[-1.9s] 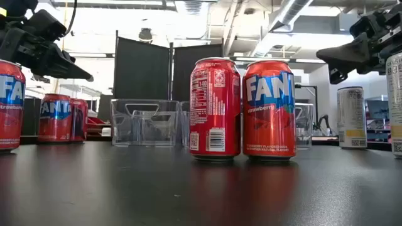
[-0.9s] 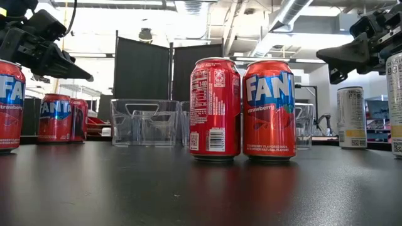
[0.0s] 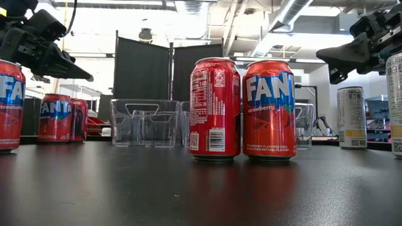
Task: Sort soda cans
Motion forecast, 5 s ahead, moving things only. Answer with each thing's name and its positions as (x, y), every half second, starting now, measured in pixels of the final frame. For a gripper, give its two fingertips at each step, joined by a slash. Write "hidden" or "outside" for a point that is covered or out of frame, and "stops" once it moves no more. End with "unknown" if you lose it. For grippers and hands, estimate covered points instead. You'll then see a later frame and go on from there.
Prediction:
white Celsius can: (352, 118) (352, 118) (352, 118) (352, 118) (352, 118) (352, 118) (352, 118) (351, 118) (351, 118) (348, 116) (336, 105)
robot's left gripper: (90, 77)/(90, 77) (96, 70)/(96, 70) (97, 71)/(97, 71) (105, 34)/(105, 34) (106, 35)/(106, 35) (107, 37)/(107, 37) (124, 36)/(124, 21) (131, 39)/(133, 21) (130, 45)/(133, 28) (129, 50)/(133, 35) (128, 53)/(132, 38)
robot's right gripper: (319, 56)/(318, 57) (319, 56)/(318, 57) (325, 11)/(323, 13) (312, 21)/(311, 23) outside (297, 1)/(304, 15) (333, 42)/(354, 47) (335, 63)/(357, 62) (339, 89)/(362, 88) (336, 97)/(357, 97) (323, 77)/(338, 79)

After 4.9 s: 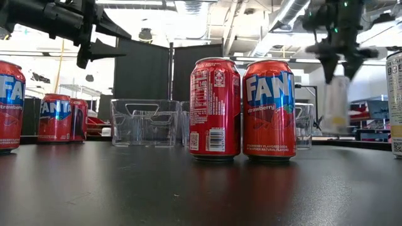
white Celsius can: (398, 105) (398, 105) (398, 105) (398, 105) (398, 105) (398, 105) (398, 105) (398, 105) (398, 105) (391, 100) (378, 93)
robot's left gripper: (128, 52)/(132, 38) (127, 54)/(133, 41) (127, 55)/(133, 41) (126, 59)/(132, 46) (125, 61)/(131, 48) (125, 61)/(132, 47) (123, 62)/(131, 50) (123, 63)/(131, 50) (128, 72)/(135, 60) (133, 75)/(141, 63) (133, 75)/(141, 63)
robot's right gripper: (329, 86)/(345, 87) (289, 49)/(301, 53) (253, 76)/(264, 78) (245, 99)/(255, 98) (241, 99)/(255, 99) (249, 61)/(265, 64) (300, 33)/(318, 46) (356, 34)/(368, 50) outside outside outside

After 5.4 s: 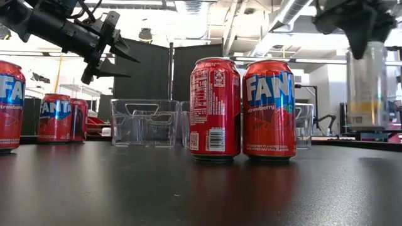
white Celsius can: (367, 87) (302, 65) hidden hidden hidden hidden hidden hidden hidden hidden hidden
robot's left gripper: (134, 74)/(142, 61) (136, 69)/(144, 56) (137, 70)/(143, 56) (137, 70)/(143, 56) (137, 70)/(143, 56) (138, 56)/(144, 43) (87, 48)/(92, 38) (10, 49)/(23, 41) (2, 52)/(14, 43) (4, 55)/outside outside
robot's right gripper: (363, 60)/(374, 64) (299, 42)/(309, 47) (274, 83)/(282, 83) (269, 103)/(275, 102) (266, 103)/(274, 102) (263, 95)/(274, 95) (260, 59)/(275, 63) (243, 36)/(257, 45) (242, 45)/(256, 53) (240, 42)/(253, 52) (236, 37)/(249, 48)

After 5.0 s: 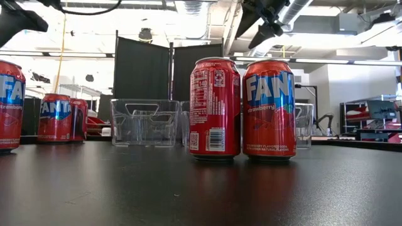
white Celsius can: hidden hidden hidden hidden (46, 81) (99, 91) (152, 101) (173, 105) (171, 108) stops
robot's left gripper: outside outside outside outside (42, 57)/(29, 49) (130, 76)/(125, 71) (168, 88)/(165, 84) (180, 83)/(178, 77) (176, 66)/(174, 56) (157, 35)/(155, 23) (135, 44)/(132, 33)
robot's right gripper: (236, 37)/(249, 48) (233, 31)/(246, 44) (233, 30)/(246, 43) (233, 30)/(246, 43) (239, 23)/(248, 39) (256, 7)/(263, 27) (279, 12)/(282, 30) (277, 10)/(280, 28) (264, 6)/(268, 25) (197, 20)/(198, 36) (170, 51)/(173, 65)

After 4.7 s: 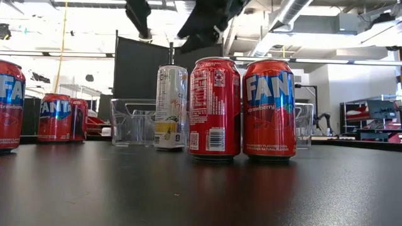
robot's left gripper: (147, 38)/(145, 27) (131, 46)/(127, 36) (132, 46)/(128, 36) (133, 48)/(130, 40) (139, 51)/(138, 45) (149, 50)/(152, 45) (154, 50)/(159, 45) (151, 51)/(155, 47) (151, 51)/(155, 46) (126, 47)/(130, 40) (69, 6)/outside
robot's right gripper: (181, 35)/(183, 50) (167, 52)/(171, 67) (163, 75)/(168, 88) (176, 82)/(181, 90) (218, 32)/(222, 42) (258, 70)/(266, 73) (252, 98)/(261, 99) (252, 102)/(262, 103) (248, 100)/(261, 101) (246, 72)/(262, 79) (247, 45)/(261, 57)

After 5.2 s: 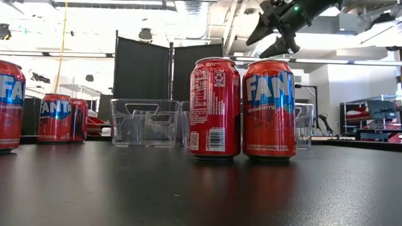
robot's left gripper: outside outside outside outside outside outside outside outside (3, 49)/outside (113, 77)/(113, 70) (143, 84)/(148, 79)
robot's right gripper: (246, 44)/(259, 57) (237, 41)/(248, 56) (234, 33)/(246, 53) (232, 27)/(247, 52) (233, 23)/(248, 49) (233, 24)/(248, 49) (233, 23)/(248, 48) (233, 20)/(248, 47) stops

